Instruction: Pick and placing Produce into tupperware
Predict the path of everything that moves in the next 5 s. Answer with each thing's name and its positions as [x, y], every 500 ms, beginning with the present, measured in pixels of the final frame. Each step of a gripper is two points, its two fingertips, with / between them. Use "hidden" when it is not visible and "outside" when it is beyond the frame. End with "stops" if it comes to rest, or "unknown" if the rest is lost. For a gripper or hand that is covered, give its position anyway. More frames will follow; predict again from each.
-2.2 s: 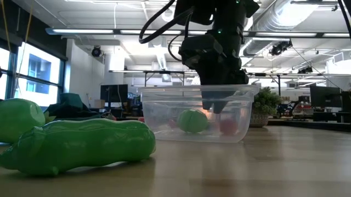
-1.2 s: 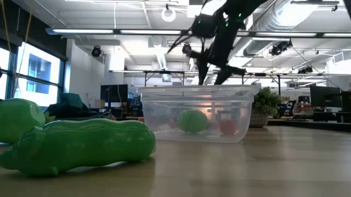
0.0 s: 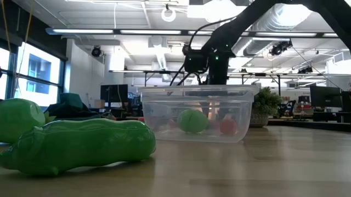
small dark red toy fruit: [211, 124] [211, 124] [211, 124] [211, 124] [211, 124] [209, 118] [203, 85] [199, 58] [201, 96] [202, 107] [202, 124]
robot's right gripper: [206, 121]/[218, 122] [204, 122]/[216, 123] [204, 124]/[216, 125] [205, 125]/[214, 126] [206, 125]/[212, 126] [206, 125]/[211, 126] [197, 85]/[201, 86] [194, 57]/[198, 60] [198, 104]/[203, 105] [199, 111]/[204, 113] [196, 110]/[206, 113]

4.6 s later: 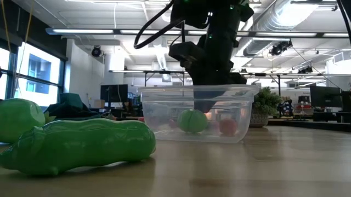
small dark red toy fruit: [202, 108] [202, 124] stops
robot's right gripper: [198, 111]/[204, 113] [195, 106]/[205, 110] [194, 66]/[203, 69] [208, 92]/[218, 95] [205, 112]/[216, 115] [207, 116]/[219, 119] [206, 122]/[217, 125] [204, 125]/[216, 128] [205, 119]/[214, 122] [215, 119]/[221, 121] [213, 118]/[218, 121]

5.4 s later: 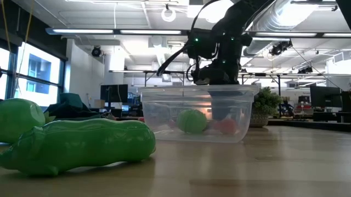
clear plastic container: [198, 113] [198, 113] [198, 113] [198, 113] [198, 113] [198, 113] [198, 113] [200, 113] [209, 113] [218, 113] [222, 113]
round green toy vegetable: [192, 121] [192, 121] [192, 121] [192, 121] [192, 121] [192, 121] [192, 121] [193, 122] [197, 122] [201, 122] [203, 122]
orange-red toy fruit: [228, 127] [228, 127] [228, 127] [228, 127] [228, 127] [228, 127] [228, 127] [229, 127] [235, 128] [242, 128] [244, 129]
bright red toy fruit: [219, 125] [219, 125] [219, 125] [218, 125] [214, 117] [205, 80] [213, 62] [214, 81] [222, 84] [230, 86] [231, 94]
robot's right gripper: [215, 120]/[219, 121] [217, 122]/[220, 123] [215, 126]/[217, 127] [216, 126]/[218, 127] [212, 120]/[213, 120] [199, 71]/[201, 73] [214, 61]/[215, 64] [221, 81]/[219, 86] [262, 79]/[257, 86] [257, 87]/[253, 92] [227, 99]/[225, 103]

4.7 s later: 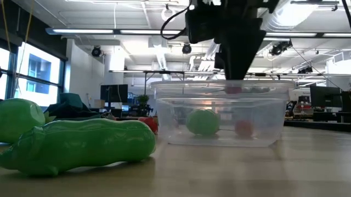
bright red toy fruit: [234, 88] [229, 98] [226, 107] [229, 116] [233, 124] [235, 129] stops
robot's right gripper: [235, 89]/[232, 93] [227, 105]/[226, 109] [227, 106]/[225, 109] [222, 105]/[222, 109] [220, 103]/[220, 109] [190, 51]/[195, 56] [199, 88]/[206, 92] [199, 110]/[204, 111] [205, 121]/[209, 120] [206, 123]/[209, 123] [203, 123]/[207, 123]

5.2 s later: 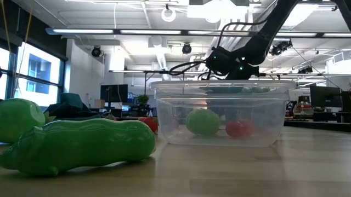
robot's right gripper: [203, 123]/[205, 123] [199, 126]/[202, 124] [203, 127]/[206, 126] [207, 130]/[210, 129] [205, 120]/[209, 120] [210, 121]/[214, 122] [209, 126]/[212, 125] [209, 126]/[211, 126] [206, 125]/[208, 124] [203, 123]/[204, 123] [197, 117]/[197, 117]

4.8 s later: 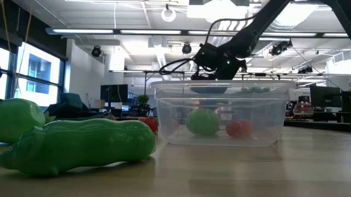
robot's right gripper: [197, 118]/[197, 118] [197, 117]/[199, 118] [195, 123]/[197, 122] [196, 125]/[199, 125] [195, 124]/[196, 124] [186, 102]/[187, 102] [196, 33]/[196, 35] [232, 64]/[231, 66] [233, 115]/[232, 115] [234, 117]/[230, 118] [219, 81]/[215, 84]

